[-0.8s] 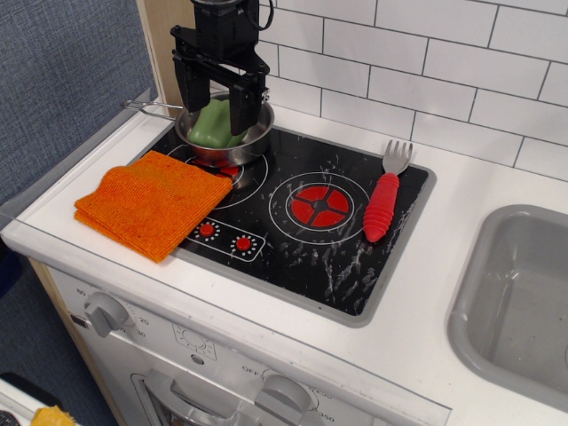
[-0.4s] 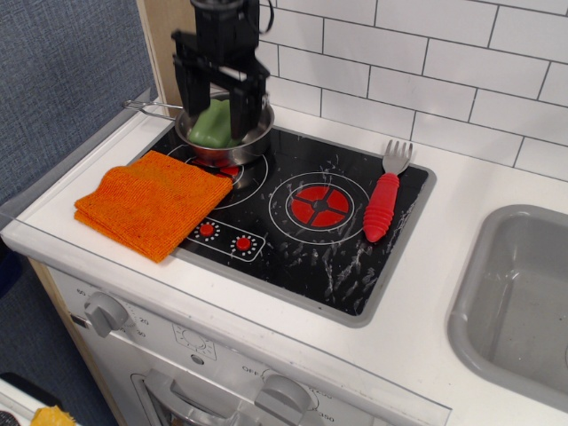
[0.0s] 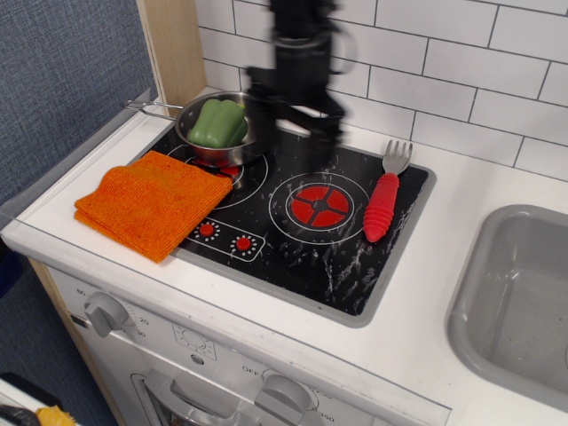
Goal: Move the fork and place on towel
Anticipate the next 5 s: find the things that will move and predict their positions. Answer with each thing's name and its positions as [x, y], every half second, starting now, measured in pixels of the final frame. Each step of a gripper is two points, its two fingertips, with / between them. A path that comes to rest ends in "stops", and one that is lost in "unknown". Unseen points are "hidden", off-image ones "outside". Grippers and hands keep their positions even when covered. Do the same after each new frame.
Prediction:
red-handled fork: [386, 192] [386, 192] [386, 192] [386, 192] [383, 190] [380, 190] [346, 191] [268, 190] [189, 189] [158, 188] [134, 190]
black robot gripper: [262, 153]/[316, 171] [318, 174]/[375, 197] [375, 195]/[433, 224] [355, 187]/[414, 215] [339, 189]/[399, 213] [352, 194]/[392, 214] [327, 197]/[355, 214] [247, 196]/[275, 213] [167, 195]/[194, 212] [134, 197]/[160, 214] [110, 201]/[136, 218]

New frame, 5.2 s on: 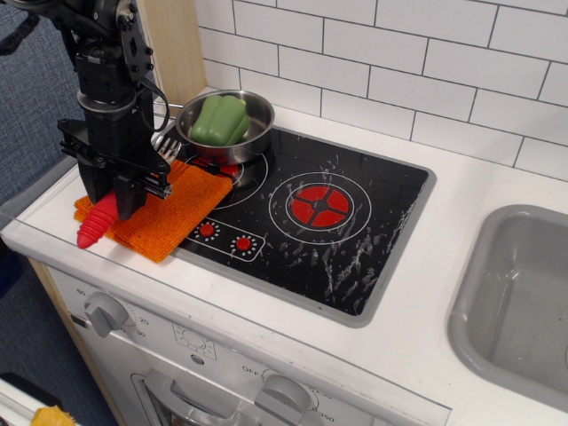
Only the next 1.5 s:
red-handled fork: [125, 191] [126, 195] [130, 201] [132, 201]
black robot gripper: [100, 202]/[126, 219] [100, 199]/[130, 218] [94, 185]/[144, 211] [108, 172]/[155, 200]

